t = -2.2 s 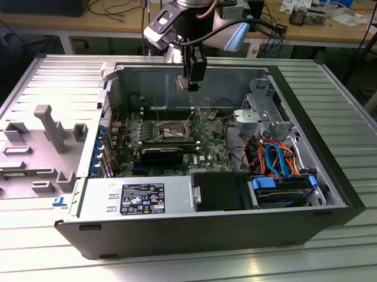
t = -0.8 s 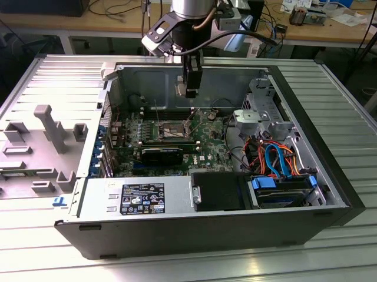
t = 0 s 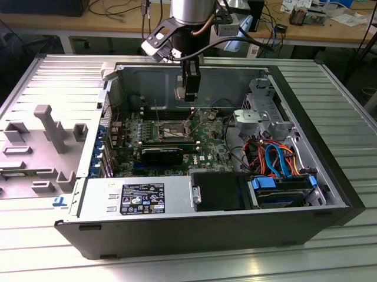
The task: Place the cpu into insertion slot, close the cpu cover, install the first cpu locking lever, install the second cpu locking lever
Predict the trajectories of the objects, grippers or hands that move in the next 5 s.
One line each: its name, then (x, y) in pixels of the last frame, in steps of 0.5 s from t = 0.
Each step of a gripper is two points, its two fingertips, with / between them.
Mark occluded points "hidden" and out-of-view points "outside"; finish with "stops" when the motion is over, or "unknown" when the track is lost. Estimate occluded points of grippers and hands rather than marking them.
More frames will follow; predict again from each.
silver CPU chip: (186, 93) (186, 93) (186, 93) (183, 97) (182, 100) (180, 102) (178, 104) (178, 104) (178, 104) (178, 104) (177, 107)
gripper: (189, 100)/(187, 88) (189, 100)/(187, 88) (189, 100)/(187, 88) (186, 104)/(184, 92) (185, 106)/(183, 94) (183, 109)/(181, 97) (180, 110)/(179, 98) (180, 111)/(179, 99) (180, 111)/(179, 99) (180, 111)/(179, 99) (180, 115)/(178, 102)

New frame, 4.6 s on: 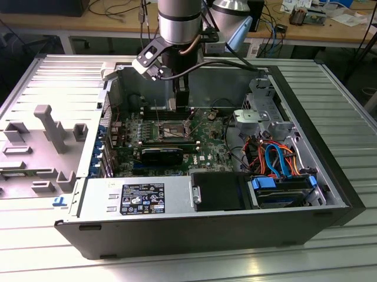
silver CPU chip: (178, 104) (177, 108) (175, 111) (175, 112) (175, 113) (175, 113) (175, 115) (174, 117) (174, 119) stops
gripper: (180, 111)/(179, 99) (180, 116)/(178, 104) (178, 119)/(177, 106) (177, 119)/(176, 107) (177, 119)/(176, 107) (177, 119)/(176, 107) (177, 122)/(176, 110) (176, 126)/(175, 114) stops

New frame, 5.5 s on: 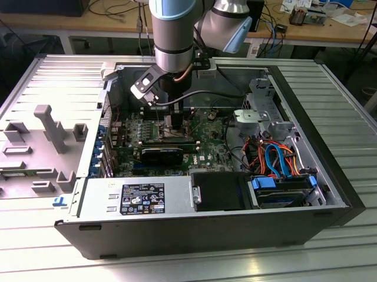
gripper: (176, 128)/(175, 116) (176, 129)/(175, 117) (176, 129)/(175, 117) (176, 130)/(175, 118) (175, 131)/(175, 119) (175, 133)/(174, 120) (175, 134)/(174, 122) stops

